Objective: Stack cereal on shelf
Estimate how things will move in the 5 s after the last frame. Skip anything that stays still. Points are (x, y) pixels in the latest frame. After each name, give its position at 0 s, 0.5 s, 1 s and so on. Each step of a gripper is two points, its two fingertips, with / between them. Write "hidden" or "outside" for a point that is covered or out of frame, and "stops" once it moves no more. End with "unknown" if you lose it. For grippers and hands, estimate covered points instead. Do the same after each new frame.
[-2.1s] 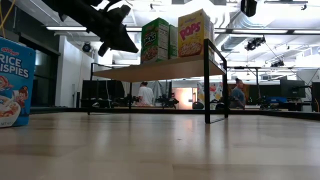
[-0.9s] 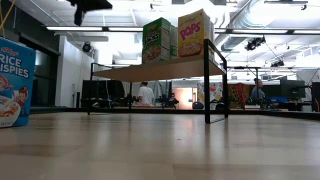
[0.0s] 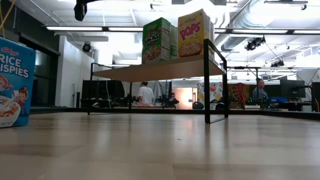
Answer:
robot's left gripper: outside outside (114, 2)/(114, 2) (114, 3)/(114, 3) outside outside outside outside outside outside outside

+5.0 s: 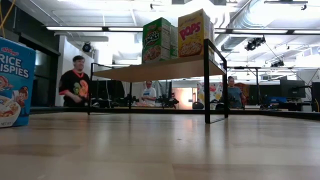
blue Rice Krispies box: hidden (120, 1) (137, 29) (142, 48) (140, 51) (138, 53) stops
robot's left gripper: outside outside (139, 34)/(139, 28) (146, 53)/(148, 49) (144, 59)/(146, 55) (142, 60)/(146, 53) (136, 52)/(140, 44) (125, 36)/(128, 27) (124, 33)/(125, 33) (136, 51)/(136, 51) (132, 55)/(132, 55)

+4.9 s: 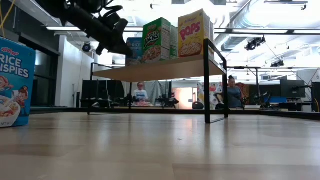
robot's left gripper: (133, 54)/(133, 54) (131, 53)/(131, 53) (113, 17)/(113, 17) outside outside outside (28, 7)/outside outside outside/(29, 27) outside/(31, 42) outside/(22, 63)

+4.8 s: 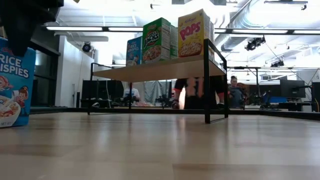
blue Rice Krispies box: (9, 83) (9, 83) (9, 80) (45, 12) (108, 1) (114, 20) (118, 34) (122, 43) (124, 48) stops
robot's left gripper: outside/(20, 57) outside/(11, 74) outside/(7, 65) (37, 5)/outside outside (124, 8)/(120, 7) (121, 33)/(116, 33) (125, 36)/(118, 36) (127, 36)/(118, 37) (127, 34)/(119, 36) (124, 19)/(119, 22)

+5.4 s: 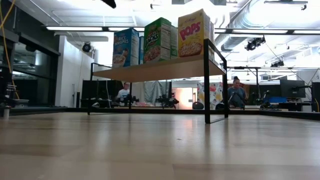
robot's left gripper: (115, 8)/(115, 7) (121, 44)/(121, 44) (123, 58)/(123, 58) (122, 61)/(122, 61) (122, 57)/(122, 57) (127, 50)/(127, 50) (128, 46)/(128, 46) (109, 7)/(109, 7) outside outside (73, 1)/(73, 1)

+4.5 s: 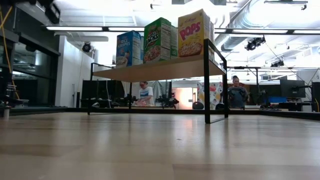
robot's left gripper: outside (73, 1)/(73, 1) (81, 20)/(81, 20) (81, 28)/(81, 28) (81, 28)/(81, 28) (82, 34)/(82, 34) stops
robot's right gripper: outside outside outside outside (266, 13)/(266, 13) (259, 20)/(259, 20) (251, 43)/(251, 43) stops

